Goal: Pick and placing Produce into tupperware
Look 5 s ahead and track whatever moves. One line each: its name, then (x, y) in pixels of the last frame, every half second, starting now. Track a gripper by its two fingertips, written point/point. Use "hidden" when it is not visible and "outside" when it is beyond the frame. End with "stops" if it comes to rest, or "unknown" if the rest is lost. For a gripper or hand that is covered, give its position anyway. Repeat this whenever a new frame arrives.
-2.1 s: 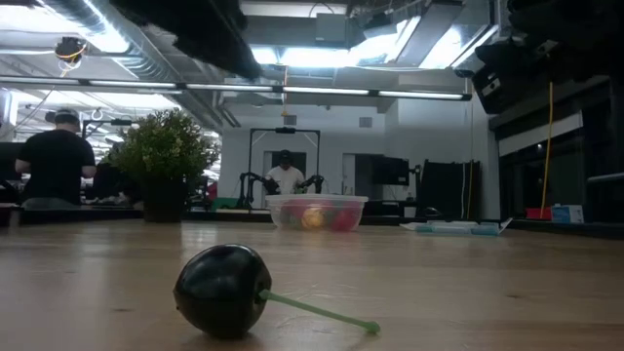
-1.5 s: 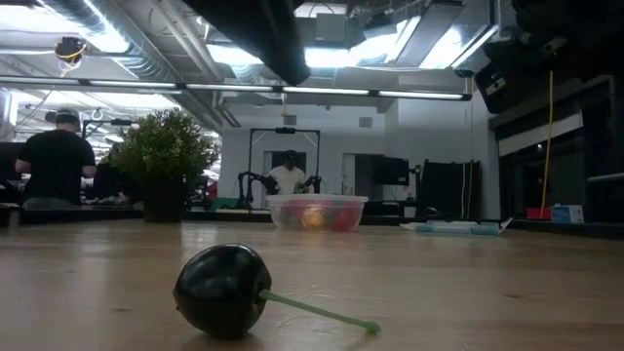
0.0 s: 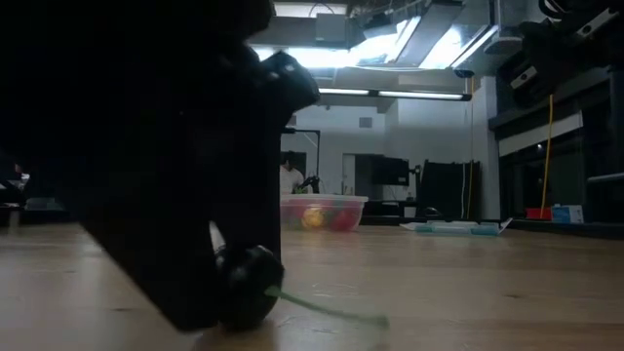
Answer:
dark cherry with green stem: (244, 288) (244, 288) (244, 285) (251, 259) (262, 177) (265, 105) hidden (268, 71) (291, 102) (308, 120) (299, 156)
robot's left gripper: (252, 265)/(190, 297) (269, 273)/(211, 307) (248, 283)/(210, 303) (236, 250)/(209, 260) (271, 220)/(254, 227) (265, 47)/(250, 37) (251, 25)/(240, 13) (271, 77)/(260, 65) (298, 119)/(295, 114) (323, 123)/(325, 120) (301, 157)/(306, 156)
robot's right gripper: outside/(528, 26) outside/(525, 28) outside/(525, 28) outside/(525, 33) outside/(525, 35) (577, 14)/(528, 54) (573, 17)/(526, 56) (569, 22)/(523, 60) (544, 36)/(506, 68) (518, 56)/(489, 81) (491, 71)/(470, 90)

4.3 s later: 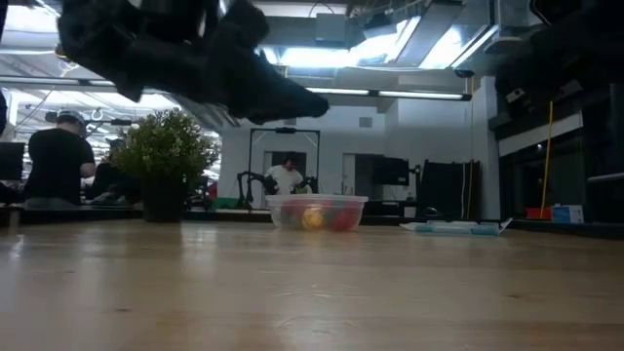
dark cherry with green stem: (312, 105) (303, 141) (297, 167) (296, 176) (295, 177) (300, 188) (303, 200) (304, 205) stops
robot's left gripper: (322, 107)/(321, 104) (313, 139)/(317, 137) (301, 170)/(305, 170) (296, 178)/(299, 178) (295, 179)/(296, 179) (301, 190)/(302, 190) (307, 198)/(307, 198) (307, 196)/(309, 197) (307, 154)/(308, 152) (275, 78)/(263, 61) (180, 7)/outside
robot's right gripper: (536, 41)/(500, 70) (501, 65)/(477, 86) (468, 82)/(453, 96) (451, 93)/(441, 105) (432, 106)/(428, 116) (431, 109)/(428, 120) (435, 120)/(431, 128) (435, 120)/(432, 129) (435, 119)/(431, 127) (439, 69)/(429, 84) outside/(481, 16)

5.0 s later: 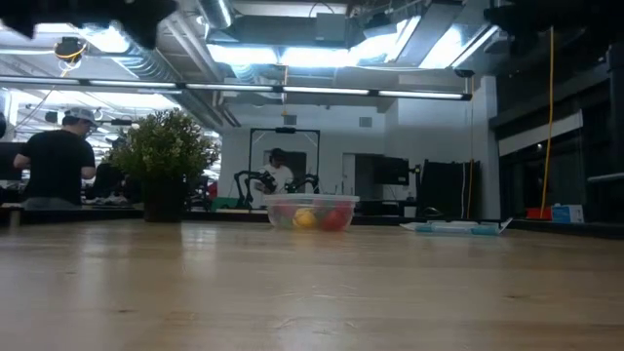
robot's left gripper: (180, 7)/outside (152, 45)/(128, 25) (151, 68)/(124, 50) (161, 79)/(140, 64) (166, 91)/(149, 81) stops
robot's right gripper: outside/(481, 16) (522, 37)/(500, 54) (520, 58)/(498, 74) (520, 69)/(498, 84) (520, 77)/(498, 91) (508, 98)/(491, 107) (505, 83)/(488, 93) (506, 82)/(490, 99) stops

